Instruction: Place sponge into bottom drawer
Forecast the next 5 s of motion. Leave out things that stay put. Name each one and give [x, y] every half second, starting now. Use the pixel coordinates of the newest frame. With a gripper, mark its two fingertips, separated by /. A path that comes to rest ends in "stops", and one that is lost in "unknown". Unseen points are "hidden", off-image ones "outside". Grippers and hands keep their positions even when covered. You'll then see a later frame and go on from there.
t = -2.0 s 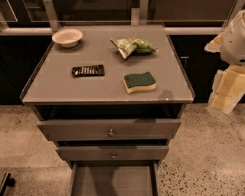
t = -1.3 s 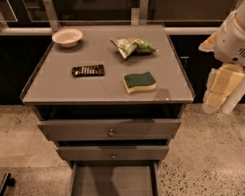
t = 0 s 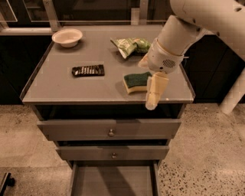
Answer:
green and yellow sponge: [139, 82] [139, 83] [138, 84] [139, 87] [139, 90] [140, 90] [142, 88] [146, 103] [153, 120] [160, 139] [162, 160]
robot gripper: [150, 108]/[139, 65] [145, 104]/[136, 69] [139, 101]/[133, 73] [135, 97]/[130, 78] [133, 94]/[130, 80] [133, 93]/[130, 82] [134, 90]/[131, 83] [137, 100]/[135, 94] [143, 116]/[142, 109] [151, 134]/[150, 128] [153, 154]/[154, 148]

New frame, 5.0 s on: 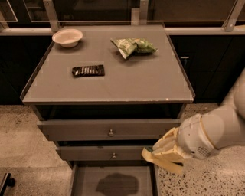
green and yellow sponge: [162, 160] [155, 183] [148, 188] [146, 184] [145, 180] [145, 176] [144, 175] [145, 178] [144, 180] [141, 181] [139, 183]
robot gripper: [153, 154]/[154, 148] [148, 176]/[148, 170] [142, 182]/[142, 177] [140, 178]/[141, 173] [139, 173]/[140, 169] [140, 170]/[141, 166] [140, 169]/[141, 165] [141, 172]/[142, 168] [140, 174]/[142, 171] [138, 175]/[139, 172] [136, 177]/[138, 174]

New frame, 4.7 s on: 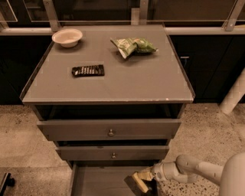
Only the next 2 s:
green and yellow sponge: [140, 182] [139, 184] [138, 185] [137, 183] [135, 176]
robot gripper: [137, 176]/[139, 173] [136, 178]/[138, 175] [136, 179]/[137, 176] [135, 180]/[137, 175] [133, 182]/[138, 172]

